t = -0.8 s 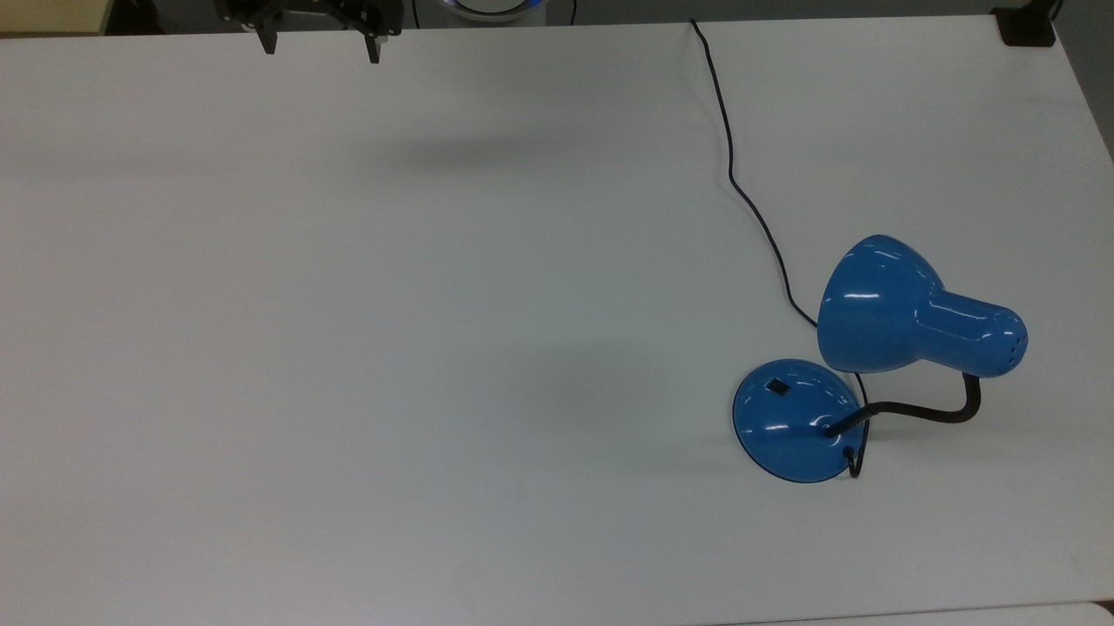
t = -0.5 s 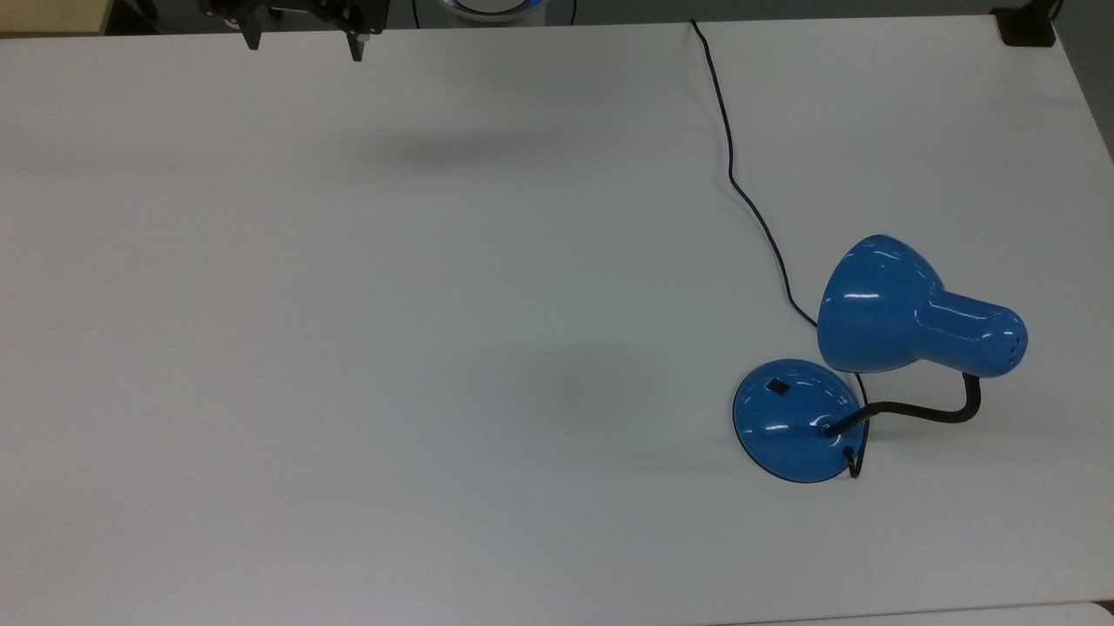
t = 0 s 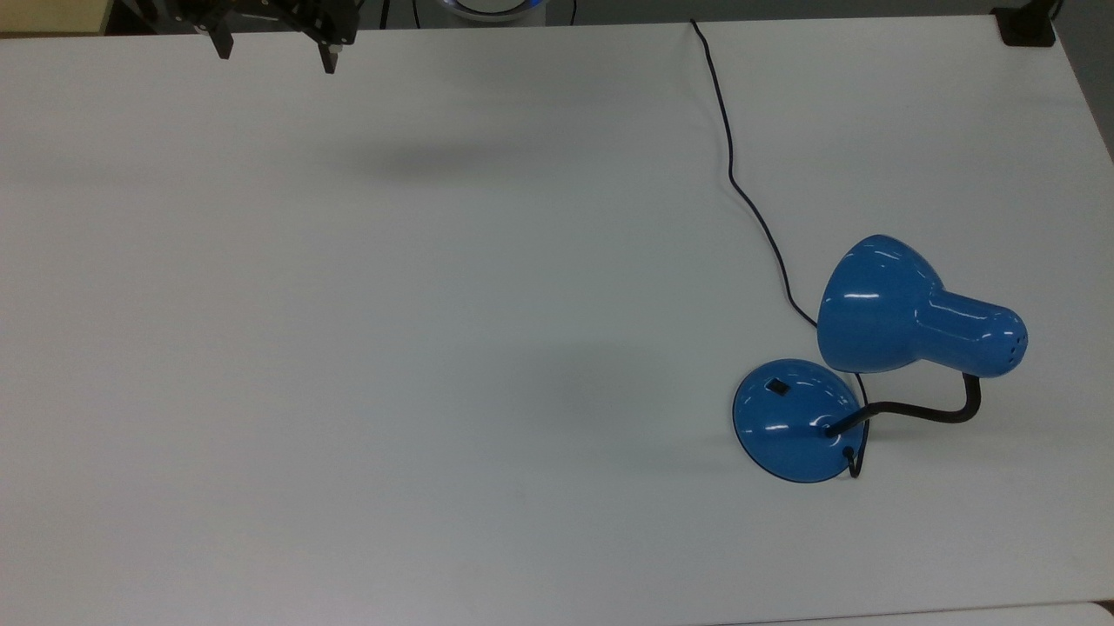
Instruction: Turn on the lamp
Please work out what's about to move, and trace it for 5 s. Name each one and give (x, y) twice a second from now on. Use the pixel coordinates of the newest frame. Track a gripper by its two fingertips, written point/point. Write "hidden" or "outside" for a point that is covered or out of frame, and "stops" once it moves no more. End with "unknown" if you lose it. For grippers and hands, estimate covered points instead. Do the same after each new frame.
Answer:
gripper: (237, 50)/(331, 65) (234, 58)/(328, 73) (260, 74)/(313, 82) (319, 88)/(320, 88) (402, 131)/(403, 130) (519, 200)/(519, 200) (659, 291)/(660, 290) (723, 331)/(726, 329) (755, 357)/(757, 354) (777, 388)/(779, 386) (785, 394)/(788, 391)

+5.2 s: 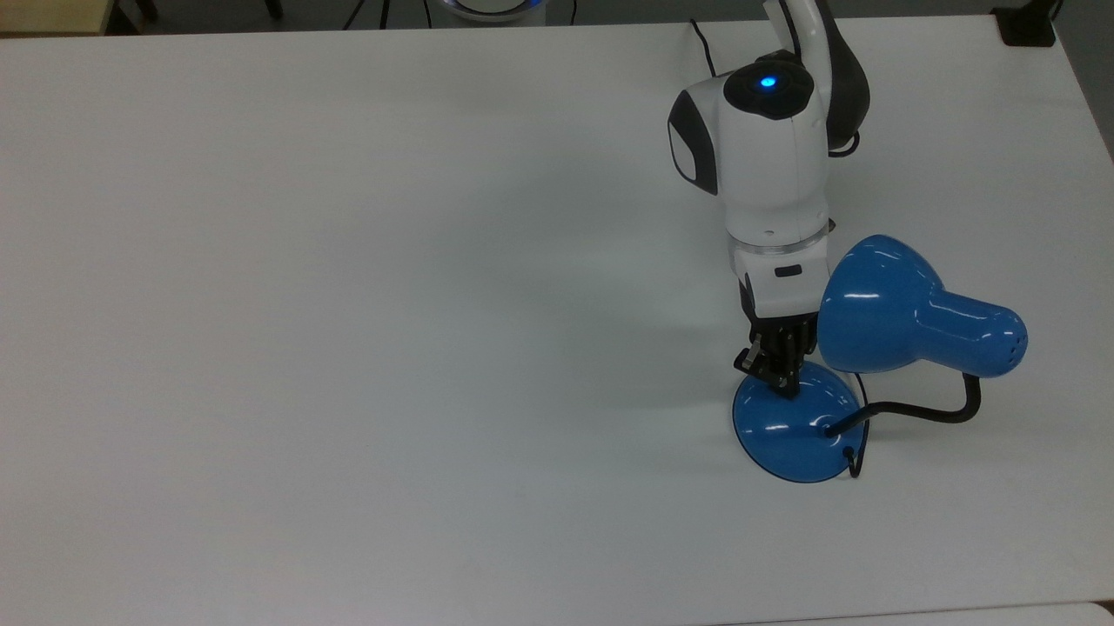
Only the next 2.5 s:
gripper: (786, 393)/(789, 391) (786, 393)/(789, 391) (792, 397)/(794, 395) (793, 398)/(795, 396) (729, 357)/(732, 354) (596, 244)/(606, 240)

